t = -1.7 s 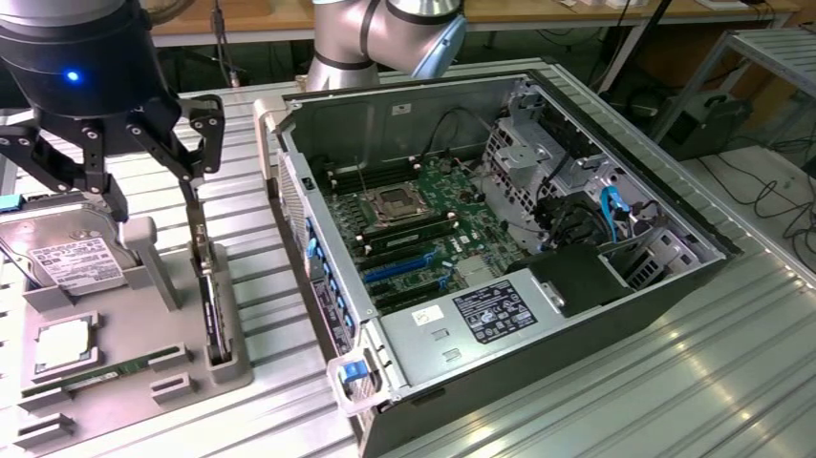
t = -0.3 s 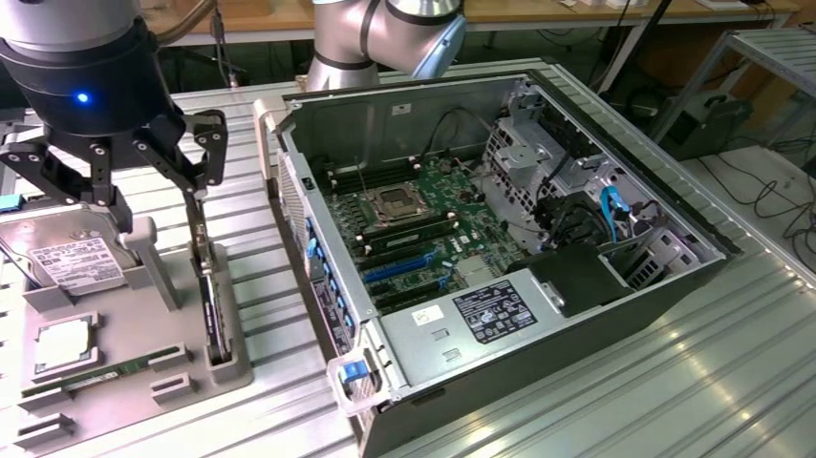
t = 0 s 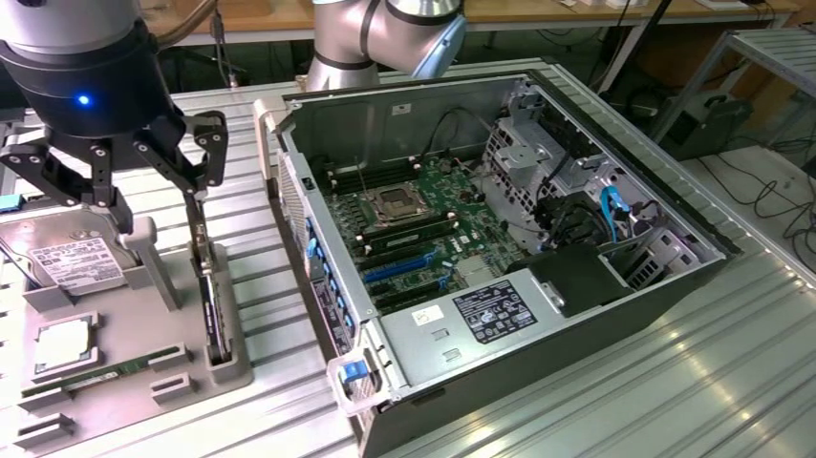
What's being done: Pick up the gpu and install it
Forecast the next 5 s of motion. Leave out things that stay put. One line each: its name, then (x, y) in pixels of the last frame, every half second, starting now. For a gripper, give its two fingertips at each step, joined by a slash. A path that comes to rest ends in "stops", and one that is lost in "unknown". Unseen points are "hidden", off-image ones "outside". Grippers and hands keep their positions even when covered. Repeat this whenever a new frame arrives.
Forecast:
gripper: (195, 216)/(132, 227) (195, 218)/(133, 228) (196, 219)/(134, 230) (196, 220)/(134, 231) (197, 222)/(135, 232) (197, 223)/(135, 234) (197, 225)/(136, 236) (198, 227)/(136, 238) stops

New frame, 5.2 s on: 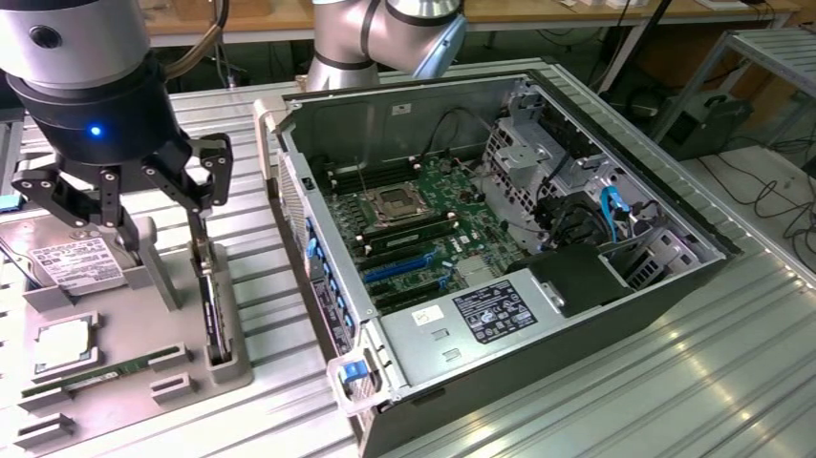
gripper: (200, 234)/(138, 245) (200, 235)/(139, 246) (201, 238)/(140, 249) (209, 250)/(150, 261) (216, 262)/(160, 273) (220, 277)/(166, 289) (222, 283)/(168, 295) (222, 286)/(169, 298) (223, 291)/(170, 302) (225, 295)/(172, 306) (227, 298)/(175, 310)

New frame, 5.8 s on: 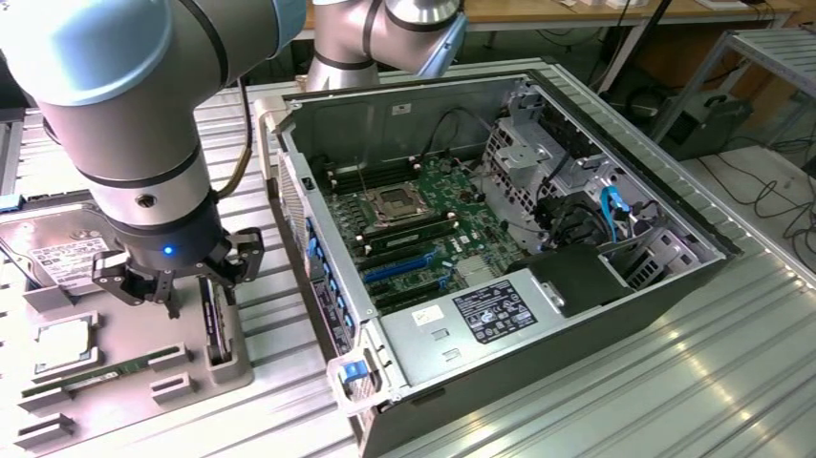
gripper: (230, 300)/(179, 312) (230, 300)/(179, 312) (230, 300)/(179, 312) (230, 300)/(180, 311) (232, 302)/(182, 313) (233, 302)/(184, 314) (233, 303)/(185, 314) (227, 305)/(193, 313) (228, 306)/(195, 314) (221, 308)/(204, 312) (221, 309)/(204, 313)

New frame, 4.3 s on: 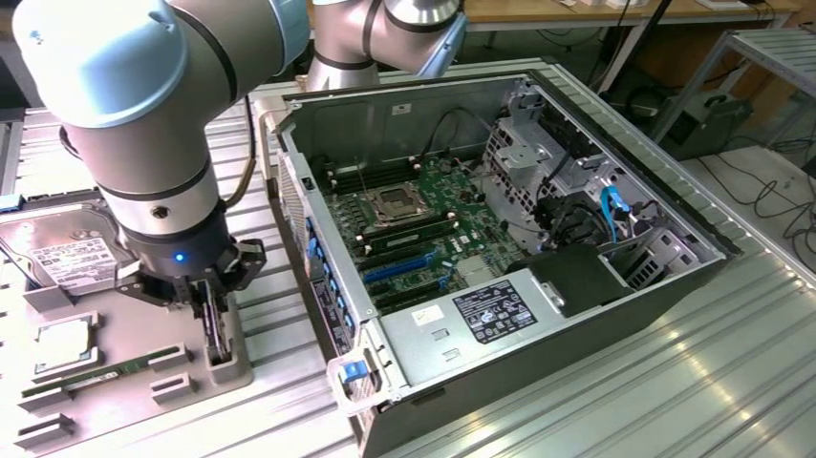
graphics card: (212, 309) (212, 309) (212, 309) (212, 309) (212, 309) (210, 307) (208, 304) (206, 301) (204, 298) stops
gripper: (223, 308)/(201, 313) (221, 309)/(204, 313) (221, 309)/(204, 313) (221, 309)/(204, 313) (221, 308)/(204, 312) (220, 306)/(202, 310) (219, 301)/(201, 305) (217, 298)/(199, 302) (216, 294)/(197, 298) (214, 289)/(196, 293) (213, 287)/(194, 291)

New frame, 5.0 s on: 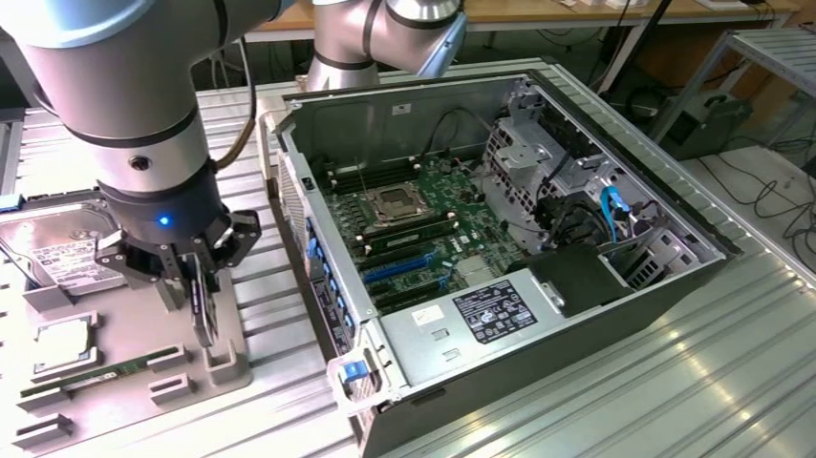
graphics card: (201, 293) (200, 289) (198, 286) (198, 283) (195, 277) (193, 271) (189, 264) (187, 256) (185, 252) stops
gripper: (213, 287)/(194, 291) (212, 283)/(193, 287) (211, 280)/(191, 284) (210, 278)/(190, 282) (207, 272)/(187, 276) (205, 265)/(185, 269) (203, 258)/(182, 263) (200, 251)/(178, 255) (197, 244)/(175, 248) stops

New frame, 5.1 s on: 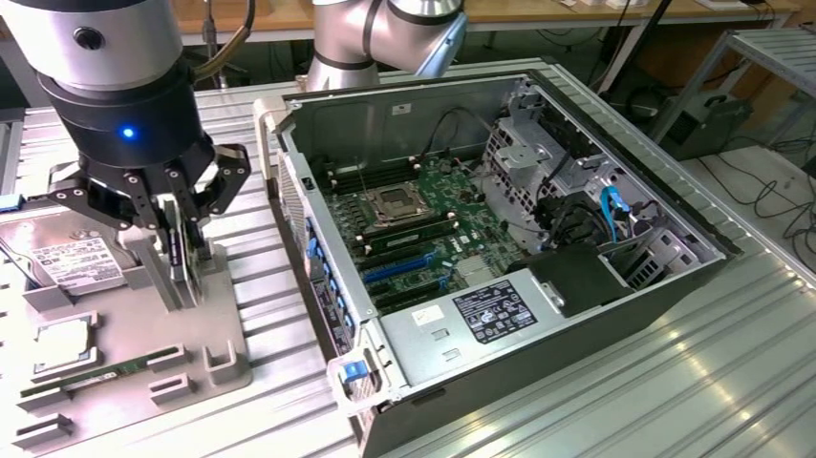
graphics card: (182, 247) (181, 244) (180, 240) (179, 238) (178, 235) (176, 231) (175, 227) (173, 222) (170, 214) (167, 206) (165, 197)
gripper: (197, 242)/(174, 246) (195, 238)/(173, 243) (194, 235)/(172, 240) (193, 232)/(170, 237) (192, 230)/(169, 234) (191, 227)/(168, 231) (190, 223)/(166, 227) (188, 219)/(165, 223) (186, 213)/(162, 217) (185, 210)/(161, 215) (180, 197)/(155, 202)

